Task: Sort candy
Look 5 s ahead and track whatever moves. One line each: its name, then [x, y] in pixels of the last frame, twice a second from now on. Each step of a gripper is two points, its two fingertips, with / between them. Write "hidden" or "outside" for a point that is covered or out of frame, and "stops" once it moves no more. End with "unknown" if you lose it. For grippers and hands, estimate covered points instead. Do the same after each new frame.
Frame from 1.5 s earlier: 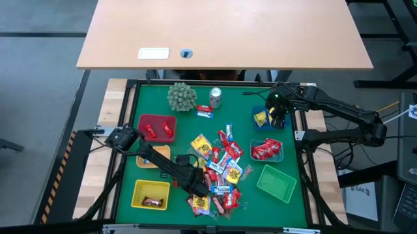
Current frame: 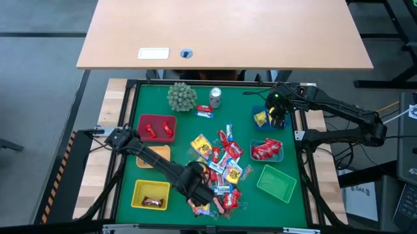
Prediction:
robot's left gripper: [184, 183]/[185, 185] [176, 193]/[178, 195] [160, 208]/[162, 210] [148, 203]/[151, 204] [147, 198]/[152, 199] [164, 187]/[170, 189] [195, 157]/[200, 161] [202, 126]/[204, 132] [195, 114]/[198, 120] [188, 123]/[190, 129] [183, 129]/[185, 133]
robot's right gripper: [270, 114]/[271, 108] [270, 114]/[271, 108] [270, 114]/[271, 108] [263, 121]/[263, 115] [262, 121]/[262, 115] [260, 122]/[260, 116] [257, 123]/[257, 117] [258, 123]/[257, 117] [257, 123]/[256, 116] [255, 120]/[255, 114] [249, 109]/[251, 104]

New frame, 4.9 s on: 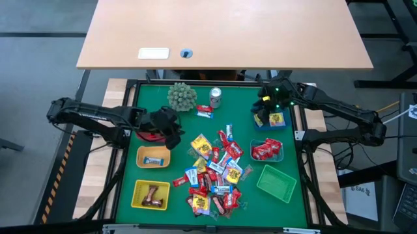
blue and white candy bar: [229, 132] [229, 132] [229, 132] hidden hidden hidden hidden hidden hidden [218, 140] [206, 146]
robot's left gripper: [183, 128]/[185, 133] [183, 127]/[185, 132] [183, 127]/[185, 132] [183, 127]/[185, 132] [183, 127]/[185, 132] [183, 127]/[185, 132] [183, 127]/[185, 132] [182, 125]/[185, 130] [182, 125]/[185, 130] [187, 125]/[188, 131] [197, 137]/[196, 144]
robot's right gripper: [251, 111]/[253, 105] [240, 105]/[243, 101] [232, 121]/[236, 118] [227, 131]/[232, 128] [228, 133]/[233, 130] [226, 135]/[232, 132] [227, 136]/[232, 133] [228, 136]/[231, 134] [227, 138]/[230, 136] [219, 145]/[221, 142] [210, 150]/[209, 147]

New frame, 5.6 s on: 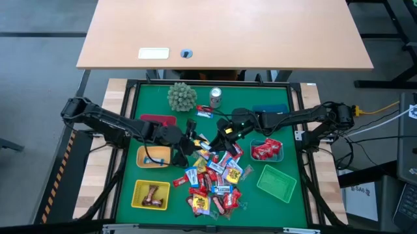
blue and white candy bar: [205, 146] [205, 146] [205, 146] [192, 150] [165, 154] hidden [156, 155] hidden hidden hidden hidden
robot's left gripper: [207, 142]/[205, 148] [206, 144]/[206, 145] [206, 144]/[205, 145] [197, 149]/[196, 150] [164, 155]/[164, 156] [150, 153]/[151, 154] [151, 150]/[152, 154] [166, 141]/[168, 145] [169, 140]/[171, 144] stops
robot's right gripper: [210, 150]/[209, 147] [209, 149]/[208, 145] [209, 149]/[208, 145] [210, 150]/[209, 143] [211, 141]/[212, 134] [214, 136]/[217, 129] [214, 136]/[217, 129] [218, 130]/[223, 123] [219, 136]/[224, 129] [222, 142]/[226, 134] [223, 141]/[227, 133]

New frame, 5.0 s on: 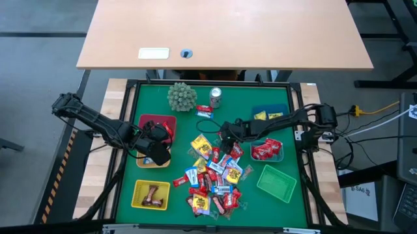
red candy bar: [223, 138] hidden hidden hidden [174, 123] [164, 124] [166, 126] stops
robot's left gripper: [170, 140]/[172, 144] [170, 139]/[172, 143] [176, 137]/[178, 142] [185, 137]/[186, 143] [186, 147]/[186, 153] stops
robot's right gripper: [223, 141]/[227, 133] [223, 142]/[226, 136] [224, 142]/[224, 140] [201, 136]/[202, 135] [173, 129]/[174, 128] [164, 127]/[165, 125] [163, 127]/[166, 120] [181, 129]/[184, 122] [203, 115]/[208, 107] [203, 117]/[207, 109] [201, 122]/[205, 115]

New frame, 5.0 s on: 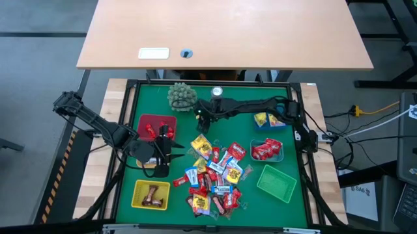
blue and white candy bar: hidden [205, 114] [205, 114] [205, 114] hidden hidden [205, 115] [210, 128] [212, 133] stops
robot's left gripper: [185, 149]/[185, 155] [188, 143]/[188, 148] [204, 133]/[206, 138] [216, 119]/[218, 123] [210, 107]/[212, 109] [206, 107]/[209, 109] [205, 112]/[208, 114] [210, 126]/[213, 129] [216, 128]/[218, 131] [218, 127]/[218, 134] [212, 126]/[212, 133]
robot's right gripper: [201, 122]/[205, 115] [213, 127]/[215, 118] [240, 122]/[243, 112] [252, 125]/[256, 116] [250, 127]/[254, 119] stops

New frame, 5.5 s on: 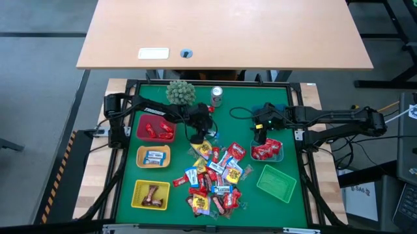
blue and white candy bar: [211, 134] [212, 133] [212, 133] [220, 129] [226, 125] [219, 133] [208, 143] [181, 150] [153, 157] [148, 159] [149, 159]
robot's left gripper: [212, 127]/[211, 134] [210, 131]/[209, 136] [210, 132]/[210, 135] [217, 130]/[217, 133] [225, 124]/[225, 127] [215, 128]/[215, 132] [202, 140]/[203, 143] [181, 138]/[181, 142] [153, 149]/[155, 152] [149, 151]/[152, 156] [171, 158]/[174, 163]
robot's right gripper: [250, 129]/[253, 120] [250, 129]/[253, 120] [250, 129]/[253, 120] [250, 129]/[253, 120] [250, 129]/[253, 120] [251, 129]/[254, 120] [252, 129]/[255, 120] [252, 129]/[255, 120] [250, 132]/[252, 123] [244, 130]/[247, 121] [226, 130]/[228, 121]

